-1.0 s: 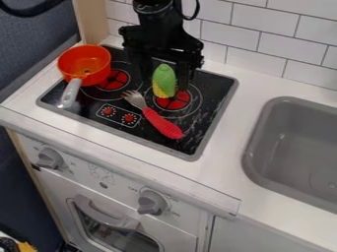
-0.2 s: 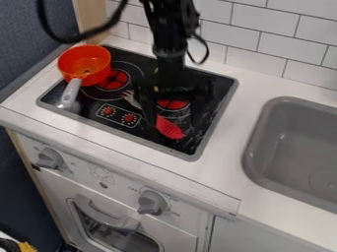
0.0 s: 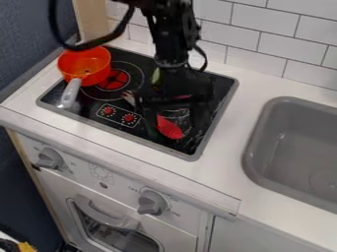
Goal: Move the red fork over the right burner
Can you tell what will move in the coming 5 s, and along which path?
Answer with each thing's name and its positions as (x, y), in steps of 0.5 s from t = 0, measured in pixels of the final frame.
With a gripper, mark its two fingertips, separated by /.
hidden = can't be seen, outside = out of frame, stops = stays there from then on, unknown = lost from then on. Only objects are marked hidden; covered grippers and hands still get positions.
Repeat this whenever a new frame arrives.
red-handled fork: (155, 116) (155, 116) (157, 112) (157, 118) (181, 125) (212, 124) (212, 113) (199, 100) (186, 86) (174, 87) (163, 89)
green and yellow toy corn: (164, 81) (164, 81) (164, 81) hidden (164, 81) (164, 81) (160, 80) (151, 78) (143, 76) (138, 78) (133, 80)
black robot gripper: (151, 137)/(199, 131) (154, 140)/(192, 132) (168, 141)/(193, 128) (166, 145)/(191, 137) (188, 152)/(214, 146) (217, 151)/(244, 147) (217, 140)/(242, 135) (207, 124)/(231, 118) (196, 108)/(220, 101) (185, 108)/(207, 100) (173, 108)/(194, 100)

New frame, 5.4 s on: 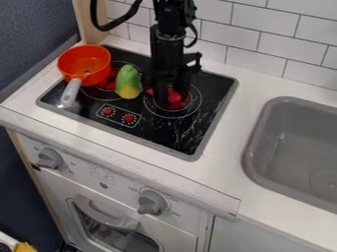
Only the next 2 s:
red-handled fork: (153, 89) (151, 98) (157, 99) (163, 99) (164, 99)
green and yellow toy corn: (128, 82) (124, 92) (121, 99) stops
black robot gripper: (164, 108)/(184, 99) (162, 118)/(183, 109) (167, 118)/(190, 111) (165, 121)/(198, 115) (164, 119)/(202, 113)

